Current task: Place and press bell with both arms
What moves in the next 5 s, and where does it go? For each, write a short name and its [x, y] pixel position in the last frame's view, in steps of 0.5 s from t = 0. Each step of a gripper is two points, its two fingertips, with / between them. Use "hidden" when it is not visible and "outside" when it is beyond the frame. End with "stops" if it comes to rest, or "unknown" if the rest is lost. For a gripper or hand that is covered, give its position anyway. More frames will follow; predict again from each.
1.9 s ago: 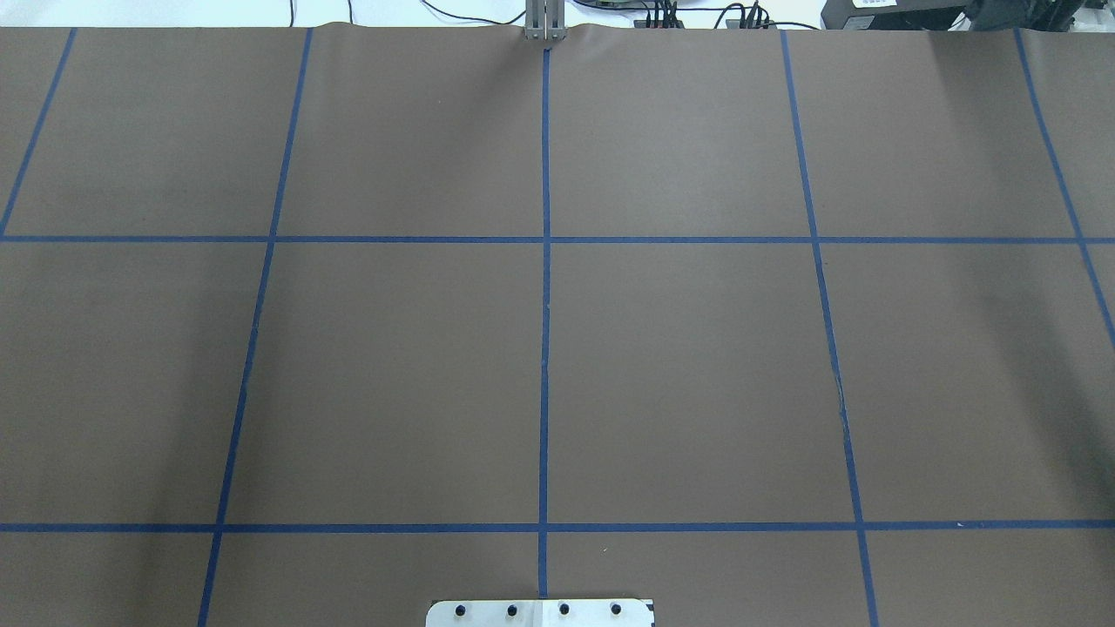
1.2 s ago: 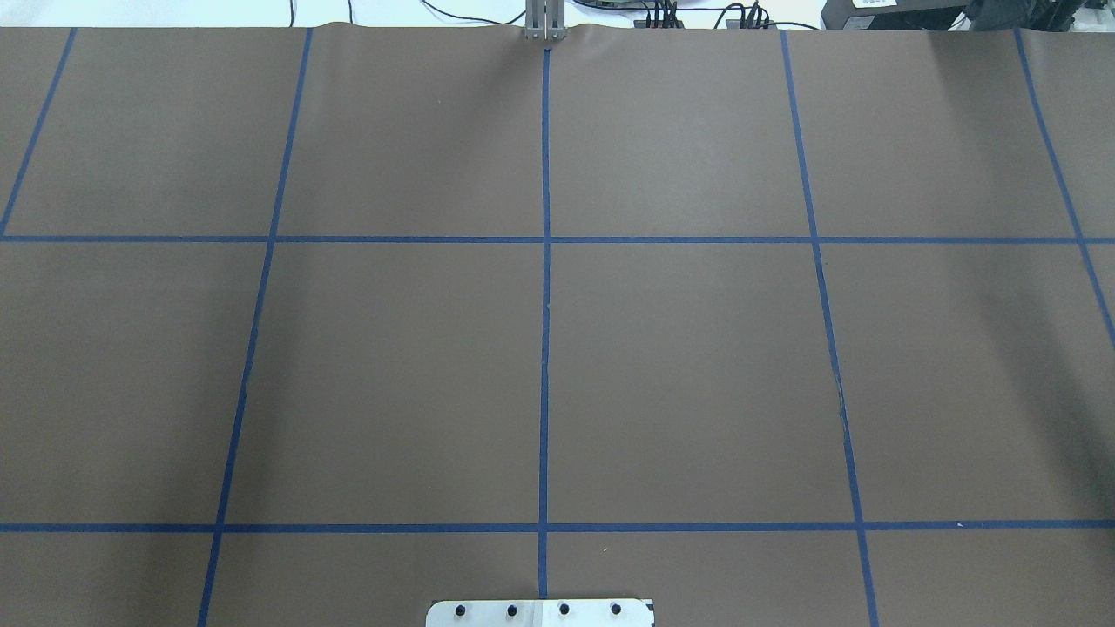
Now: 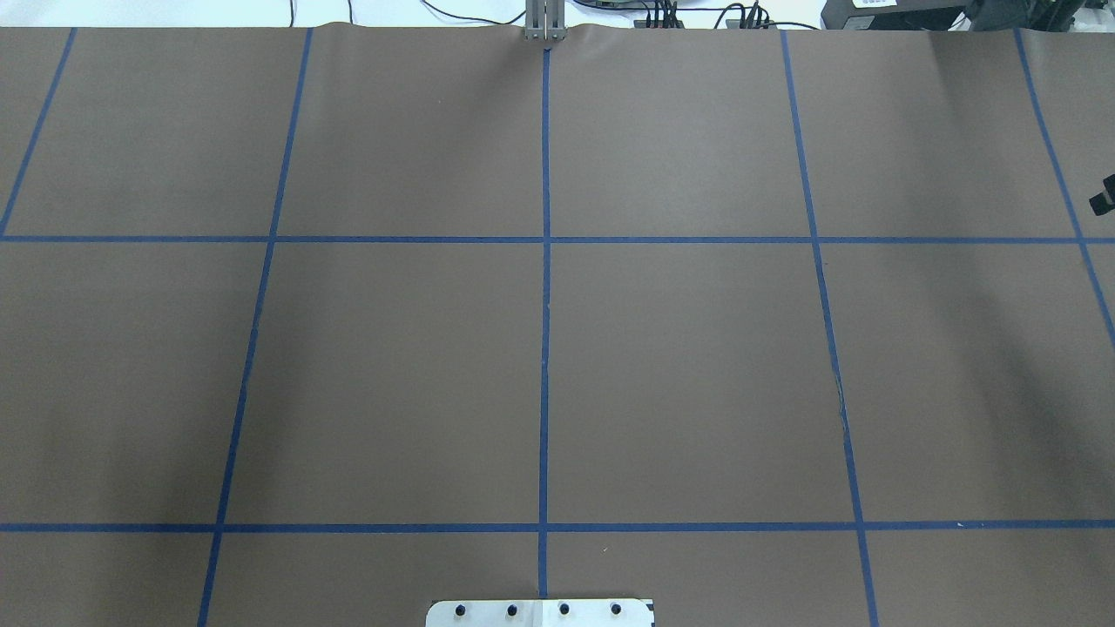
robot's right gripper: [1079, 205]/outside [1034, 200]/[1102, 189] stops

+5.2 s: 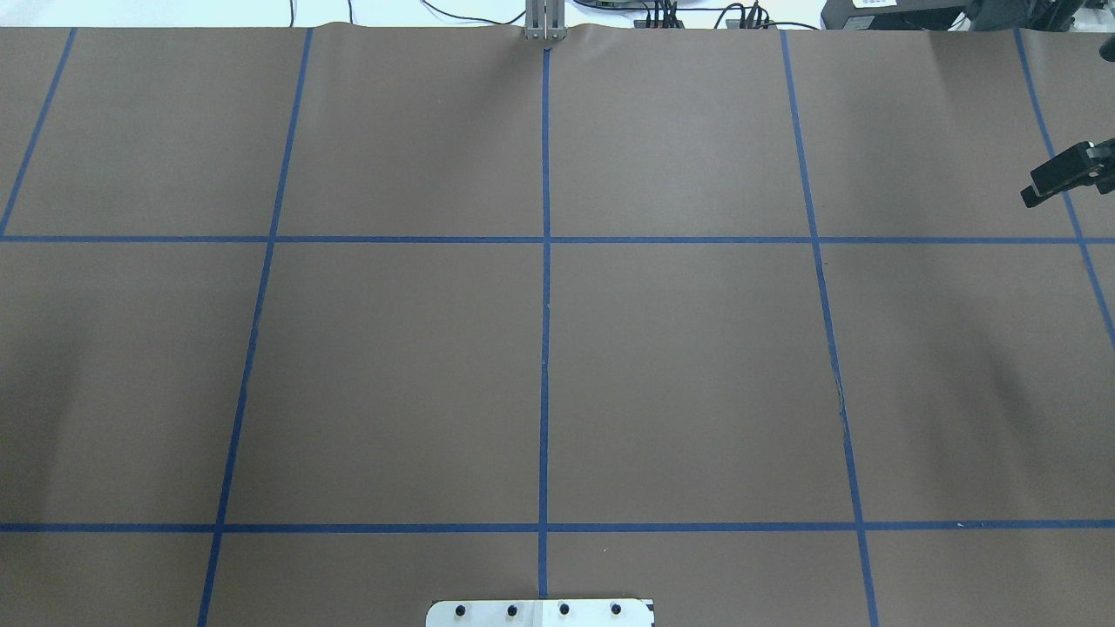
light blue bell: hidden hidden hidden hidden hidden hidden [323, 263] [509, 265] [529, 279] [545, 291] [545, 291]
robot's left gripper: outside outside outside outside outside/[11, 430] [112, 300]/[158, 306] [312, 272]/[365, 274] [483, 281]/[529, 276] [523, 302]/[566, 297] [522, 287]/[585, 281] [423, 223]/[490, 226]
robot's right gripper: [1028, 200]/[1096, 187] [1027, 199]/[1095, 186] [1027, 199]/[1095, 186] [1026, 199]/[1094, 185] [1025, 199]/[1091, 184] [1024, 197]/[1089, 181] [991, 185]/[1051, 164] [979, 188]/[1038, 167] [973, 188]/[1032, 167] [937, 168]/[994, 144] [840, 163]/[898, 144]

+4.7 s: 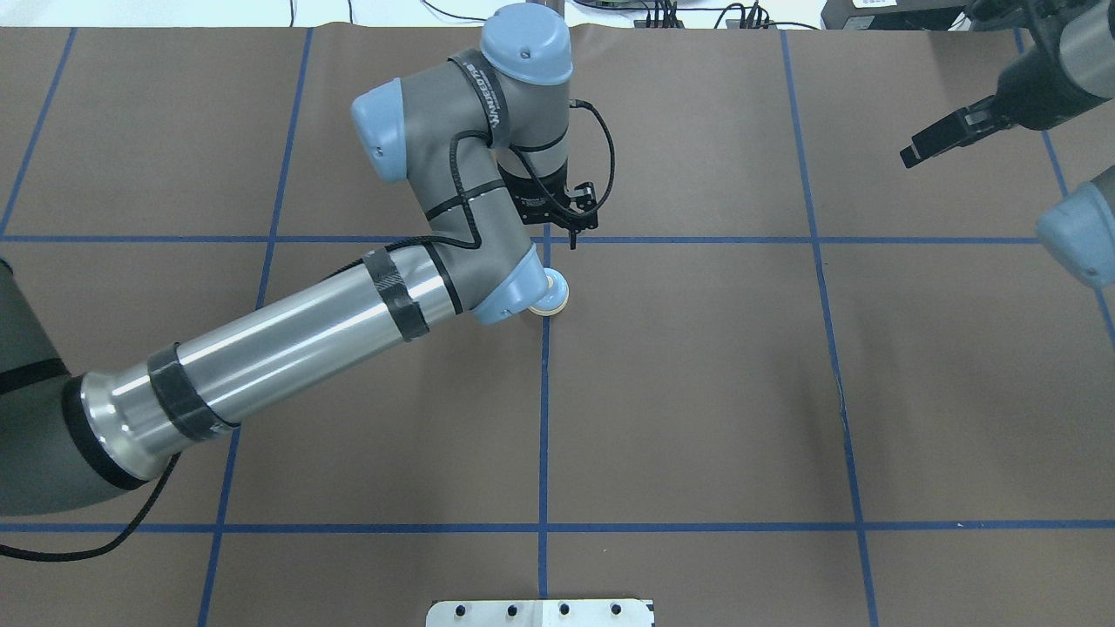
robot's left gripper: [506, 261]/[571, 256] [338, 194]/[408, 205] [93, 172]/[163, 200] outside outside outside stops
robot's right gripper: [904, 160]/[962, 138] [803, 163]/[862, 147] [701, 178]/[766, 168] [589, 207]/[661, 195] [502, 238]/[572, 228] [508, 266]/[537, 261] [535, 268]/[535, 268] [543, 267]/[543, 267] [546, 272]/[546, 272] [546, 282]/[546, 282] [545, 289]/[545, 289]

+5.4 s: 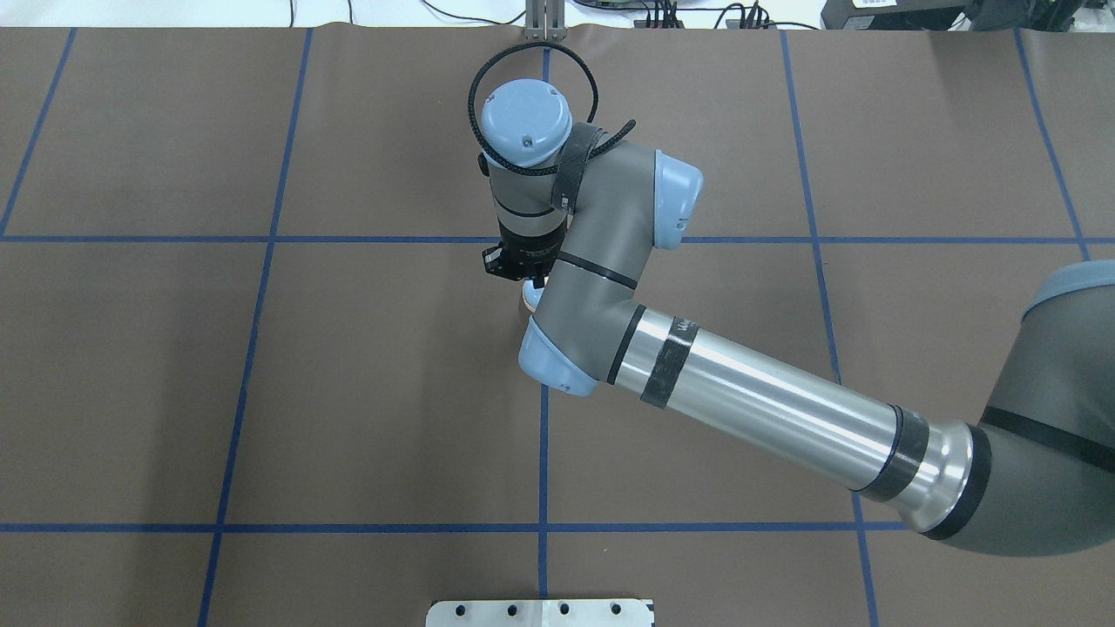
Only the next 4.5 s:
robot's right gripper: [539, 282]/[539, 282] [553, 215]/[554, 215] [618, 140]/[668, 137] [756, 106]/[821, 96] [964, 138]/[1023, 119] outside outside stops

